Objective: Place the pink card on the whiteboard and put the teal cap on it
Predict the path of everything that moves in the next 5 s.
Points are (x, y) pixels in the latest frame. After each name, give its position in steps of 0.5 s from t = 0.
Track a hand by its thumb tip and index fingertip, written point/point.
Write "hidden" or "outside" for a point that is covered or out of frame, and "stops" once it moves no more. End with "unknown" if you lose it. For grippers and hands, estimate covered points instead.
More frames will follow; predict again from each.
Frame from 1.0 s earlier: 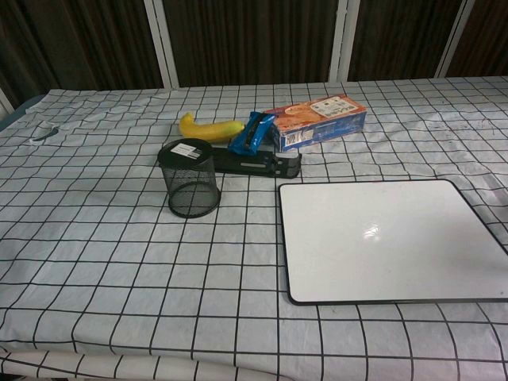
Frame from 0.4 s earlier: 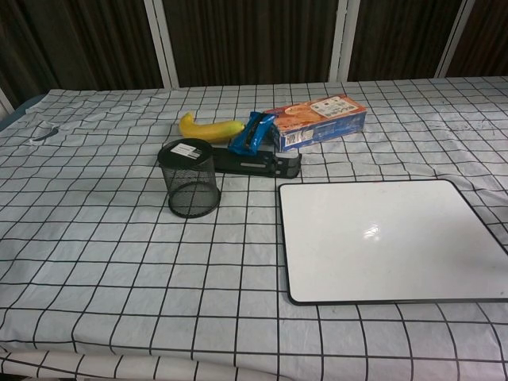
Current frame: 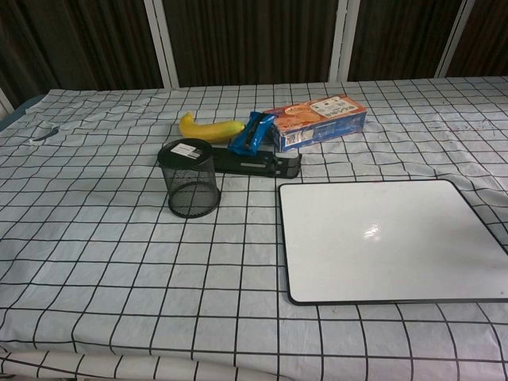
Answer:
pink patterned card: hidden (494, 187) (407, 217) stops
teal cap: hidden hidden hidden hidden hidden hidden hidden hidden hidden (453, 168) (418, 198)
robot hand: outside (505, 213)/(463, 171) (437, 233)/(391, 180) (478, 222)/(433, 171) outside outside outside outside outside (460, 178)/(448, 160) (424, 207)/(412, 190)

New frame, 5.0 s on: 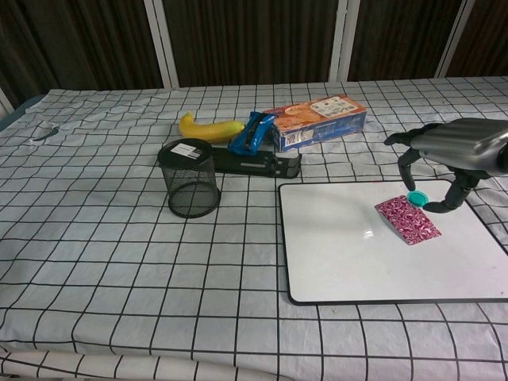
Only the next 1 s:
teal cap: (418, 198) (410, 215) (410, 215)
robot hand: (424, 207)/(412, 190) (424, 216)/(398, 190) outside

